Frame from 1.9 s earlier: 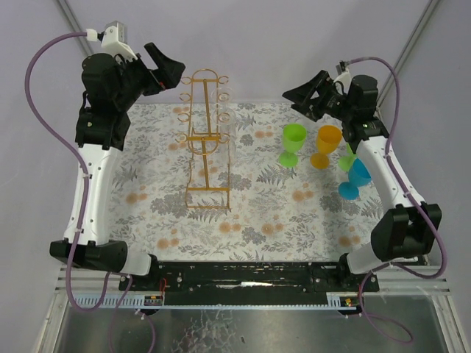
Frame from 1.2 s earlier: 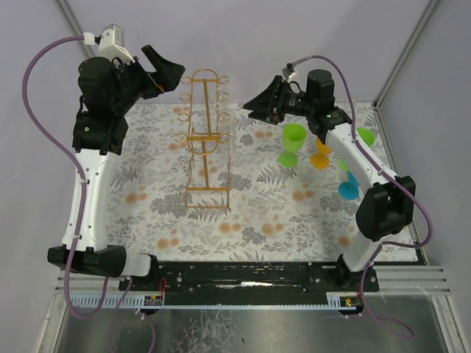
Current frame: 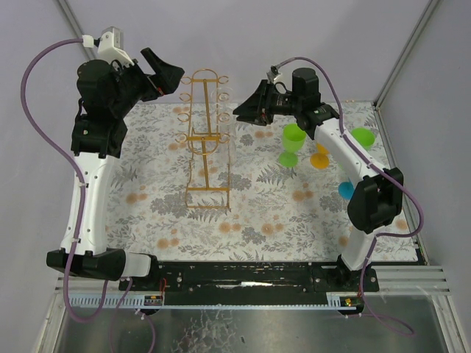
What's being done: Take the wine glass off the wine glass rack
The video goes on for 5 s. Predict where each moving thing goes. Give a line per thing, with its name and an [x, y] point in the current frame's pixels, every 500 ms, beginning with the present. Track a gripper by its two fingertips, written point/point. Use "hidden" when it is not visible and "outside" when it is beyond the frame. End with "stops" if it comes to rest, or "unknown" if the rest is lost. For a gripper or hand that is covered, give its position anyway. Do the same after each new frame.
clear wine glass: [227, 140] [227, 140] [227, 138] [226, 133] [228, 131] [238, 132] [263, 128] [282, 143] [284, 152] [282, 151] [279, 149]
robot's left gripper: [156, 76]/[181, 69] [156, 77]/[181, 70] [157, 81]/[182, 74] [157, 82]/[182, 75] [156, 82]/[181, 76] [156, 82]/[181, 76] [180, 89]/[200, 83] [244, 130]/[256, 129] [258, 141]/[267, 139] [265, 149]/[271, 149] [275, 151]/[280, 150]
robot's right gripper: [234, 112]/[237, 118] [231, 115]/[234, 119] [230, 115]/[231, 117] [230, 115]/[230, 115] [233, 112]/[233, 112] [240, 114]/[240, 114] [271, 115]/[271, 115] [292, 143]/[292, 143] [296, 156]/[296, 156] [293, 151]/[293, 151] [288, 150]/[288, 150]

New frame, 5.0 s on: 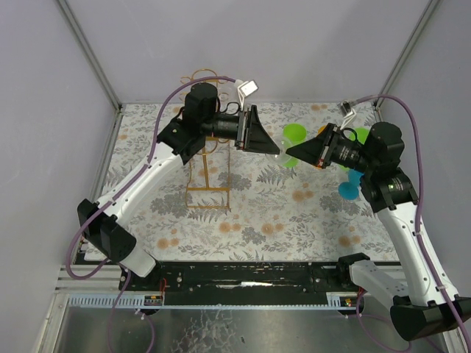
clear wine glass: [279, 149] [282, 150] [291, 149] [294, 149] [290, 152] [287, 157] [287, 159] [290, 160] [319, 165] [332, 170] [331, 169]
robot's left gripper: [276, 151]/[280, 150] [276, 151]/[277, 151] [278, 152]/[278, 152] [296, 186]/[296, 187] [276, 191]/[276, 192] [269, 188]/[269, 188] [275, 186]/[274, 187] [273, 189]/[273, 189] [279, 175]/[272, 194] [283, 127]/[293, 159] [260, 101]/[284, 129]
robot's right gripper: [288, 150]/[288, 150] [286, 149]/[286, 149] [287, 152]/[297, 150] [315, 143]/[336, 140] [306, 154]/[330, 157] [297, 143]/[319, 146] [290, 134]/[311, 138] [290, 131]/[305, 134] [320, 139]/[339, 141] [331, 155]/[351, 156] [329, 156]/[347, 158]

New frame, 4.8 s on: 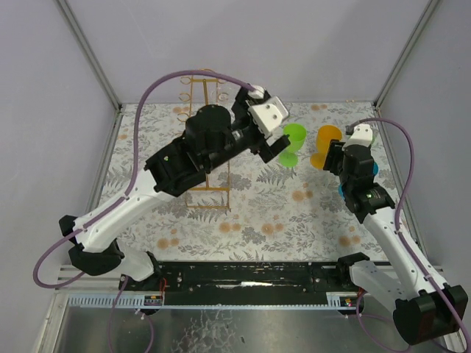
robot's left gripper: [267, 104]/[289, 135] [251, 101]/[275, 122] [243, 101]/[266, 122] [244, 106]/[267, 126] [241, 105]/[264, 125] [203, 85]/[232, 96] [154, 89]/[183, 84] [152, 99]/[179, 91] [153, 102]/[180, 94] stops
robot's right gripper: [330, 154]/[349, 156] [328, 155]/[346, 156] [326, 154]/[344, 155] [323, 155]/[345, 157] [328, 145]/[354, 149] [299, 86]/[321, 89] [256, 92]/[265, 101] [245, 82]/[249, 92] [233, 90]/[237, 99] [230, 90]/[233, 97] [227, 96]/[228, 98]

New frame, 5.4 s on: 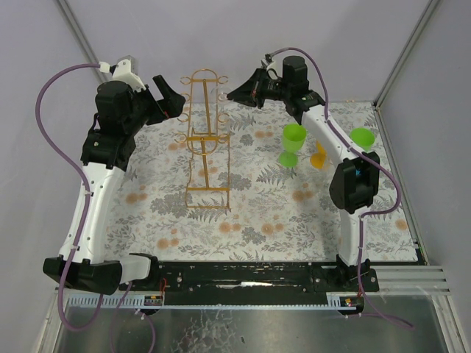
clear wine glass: [224, 115] [229, 112] [238, 115] [262, 120] [268, 131] [255, 137] [247, 137] [247, 134] [256, 130] [270, 132] [279, 139]
robot's left gripper: [156, 104]/[183, 97] [156, 106]/[182, 98] [159, 107]/[184, 101] [207, 113]/[220, 111] [236, 129]/[241, 130] [241, 132]/[247, 132] [245, 136]/[248, 135] [247, 135]/[247, 135] [250, 136]/[250, 136] [272, 158]/[272, 159] [274, 181]/[274, 182]
robot's right gripper: [228, 97]/[228, 97] [233, 92]/[234, 93] [239, 98]/[239, 99] [275, 102]/[275, 103] [278, 133]/[279, 133] [262, 137]/[263, 137] [253, 137]/[254, 137] [255, 135]/[255, 134] [262, 129]/[273, 124] [289, 127]/[312, 124] [282, 135]/[308, 133]

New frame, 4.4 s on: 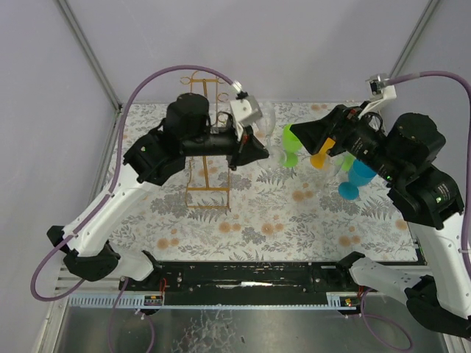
clear wine glass: [269, 131] [277, 138] [286, 144] [288, 149] [289, 152] [289, 152] [295, 151] [312, 154] [305, 160] [298, 166] [296, 171]
robot's left gripper: [270, 153]/[270, 154] [276, 178]/[276, 179] [277, 184]/[277, 185] [278, 184]/[278, 185] [276, 186]/[276, 187] [276, 186]/[275, 187] [282, 174]/[274, 192] [293, 148]/[293, 181] [267, 93]/[292, 131] [217, 79]/[250, 104] [214, 84]/[245, 107]
robot's right gripper: [290, 124]/[312, 121] [282, 135]/[307, 133] [278, 131]/[306, 130] [279, 126]/[304, 127] [284, 123]/[306, 123] [285, 124]/[303, 125] [293, 124]/[312, 123] [307, 131]/[326, 130] [304, 137]/[322, 135] [293, 149]/[310, 145] [288, 156]/[303, 151]

